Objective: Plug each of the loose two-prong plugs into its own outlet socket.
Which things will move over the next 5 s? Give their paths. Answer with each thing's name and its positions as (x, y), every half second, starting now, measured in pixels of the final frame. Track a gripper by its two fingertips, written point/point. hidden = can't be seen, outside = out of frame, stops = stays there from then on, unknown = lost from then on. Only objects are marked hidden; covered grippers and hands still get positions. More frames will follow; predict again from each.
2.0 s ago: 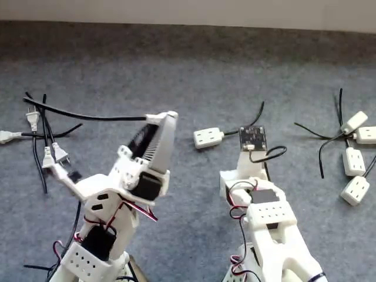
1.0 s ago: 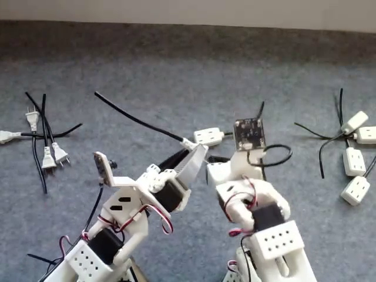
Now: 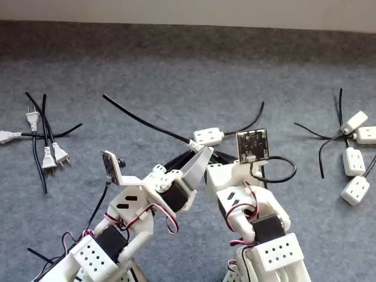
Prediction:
white two-prong plug: (200, 149) (197, 147) (198, 149) (198, 149) (198, 149) (190, 145) (180, 137) (181, 133) (187, 127) (189, 126) (194, 126)
left gripper: (198, 150)/(210, 147) (195, 149)/(207, 146) (196, 150)/(208, 147) (197, 150)/(209, 147) (196, 150)/(208, 147) (188, 147)/(199, 142) (179, 140)/(188, 138) (180, 135)/(189, 136) (185, 129)/(193, 130) (187, 128)/(195, 129) (192, 127)/(200, 129)
right gripper: (206, 155)/(212, 151) (207, 151)/(213, 147) (209, 143)/(214, 139) (211, 135)/(216, 131) (223, 130)/(229, 126) (251, 148)/(258, 146) (261, 170)/(268, 170) stops

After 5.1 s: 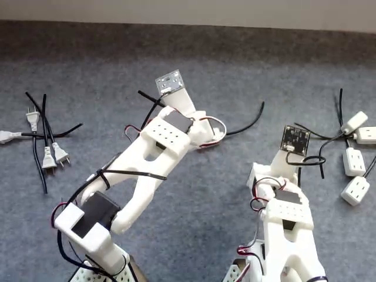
white two-prong plug: (196, 126) (198, 125) (199, 127) (196, 130) (189, 137) (184, 142) (183, 143) (182, 146) (180, 147) (180, 148) (177, 150)
white outlet socket: (208, 137) (208, 137) (208, 139) (206, 140) (197, 150) (191, 158) (190, 158) (191, 157) stops
left gripper: (194, 127)/(202, 129) (195, 127)/(203, 128) (195, 129)/(204, 131) (193, 131)/(201, 133) (186, 140)/(194, 142) (180, 146)/(189, 149) (179, 147)/(188, 149) (176, 147)/(192, 150) (175, 137)/(208, 136) (151, 99)/(208, 88) (93, 82)/(156, 58)
right gripper: (260, 171)/(267, 171) (260, 171)/(267, 171) (260, 171)/(267, 171) (260, 171)/(267, 171) (260, 171)/(267, 171) (260, 171)/(267, 171) (260, 171)/(267, 171) (260, 171)/(267, 171) (260, 171)/(267, 171) (260, 171)/(267, 171) (253, 167)/(262, 167)

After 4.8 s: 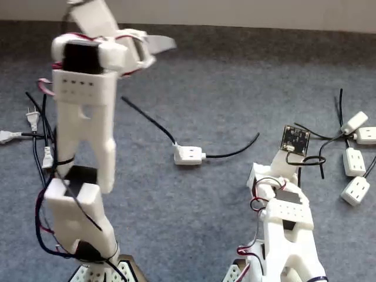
white two-prong plug: (177, 150) (177, 150) (177, 150) (177, 150) (177, 151) (175, 152) (184, 141) (216, 105) (230, 81) (241, 73) (251, 71)
white outlet socket: (189, 155) (189, 155) (189, 155) (189, 155) (189, 156) (188, 158) (195, 150) (225, 118) (236, 97) hidden hidden
left gripper: (112, 68)/(176, 45) (78, 94)/(140, 70) (68, 103)/(130, 77) (68, 103)/(129, 76) (68, 103)/(129, 76) (69, 103)/(130, 77) (70, 105)/(131, 79) (70, 105)/(130, 79) (71, 107)/(130, 81) (73, 111)/(131, 85) (78, 116)/(135, 91)
right gripper: (260, 171)/(267, 171) (236, 165)/(247, 158) (207, 163)/(219, 146) (192, 164)/(200, 142) (187, 165)/(194, 145) (185, 166)/(191, 149) (193, 157)/(200, 142) (221, 125)/(231, 111) (231, 103)/(243, 91) (229, 90)/(251, 80) (255, 91)/(281, 86)

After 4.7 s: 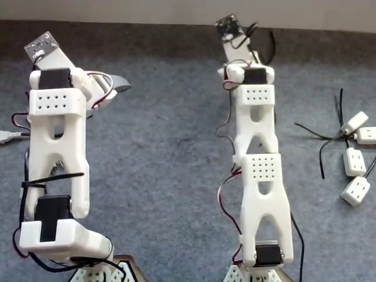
white outlet socket: (354, 123) hidden hidden hidden hidden hidden hidden (218, 94) (200, 121) (197, 137) (209, 136)
left gripper: (74, 112)/(132, 87) (81, 119)/(137, 94) (88, 125)/(143, 100) (94, 130)/(147, 106) (94, 130)/(147, 106) (94, 130)/(147, 106) (95, 130)/(148, 104) (95, 129)/(148, 101) (93, 127)/(145, 100) stops
right gripper: (230, 84)/(258, 75) (271, 96)/(295, 93) (312, 108)/(332, 112) (343, 116)/(359, 125) (331, 106)/(347, 115) (319, 96)/(334, 104) (266, 91)/(283, 95) (213, 94)/(230, 95) (197, 125)/(211, 126) (191, 145)/(206, 148) (195, 141)/(215, 145)

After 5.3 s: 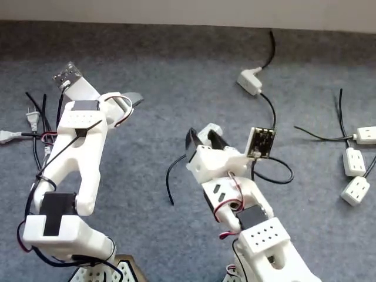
white two-prong plug: (48, 159) (48, 159) (48, 159) (48, 159) hidden hidden (49, 159) (48, 161) (37, 164) (11, 165) (14, 179)
white two-prong plug: hidden hidden hidden hidden hidden (60, 155) (60, 155) (56, 158) (40, 153) (14, 156) (25, 180)
white two-prong plug: (33, 119) (33, 119) (33, 119) (33, 119) hidden hidden hidden hidden hidden (22, 124) (22, 124)
left gripper: (92, 126)/(144, 99) (92, 126)/(143, 97) (92, 125)/(144, 96) (86, 125)/(138, 98) (55, 125)/(109, 104) (25, 124)/(80, 110) (18, 138)/(71, 126) (25, 154)/(62, 151) (24, 152)/(44, 151) (5, 155)/(17, 153) (5, 180)/(29, 179)
right gripper: (192, 129)/(211, 130) (192, 127)/(211, 132) (204, 121)/(222, 129) (207, 124)/(226, 130) (207, 125)/(226, 131) (206, 126)/(225, 133) stops

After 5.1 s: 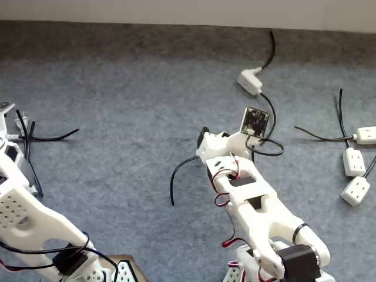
white two-prong plug: (16, 183) (14, 184) (12, 185) (10, 184) (7, 181) hidden hidden hidden (69, 109) (109, 114) (149, 120)
left gripper: (6, 186)/(33, 186) (3, 190)/(23, 190) (4, 189)/(20, 191) (4, 187)/(17, 189) (2, 183)/(13, 186) outside outside outside (66, 112)/(79, 105) (107, 117)/(119, 111) (147, 122)/(159, 116)
right gripper: (205, 127)/(224, 133) (205, 127)/(224, 133) (205, 127)/(224, 133) (205, 127)/(224, 133) (205, 127)/(224, 133) (205, 127)/(224, 133) (204, 128)/(224, 132) (203, 129)/(224, 131) (203, 129)/(223, 131) (201, 129)/(219, 131) (200, 130)/(214, 131)

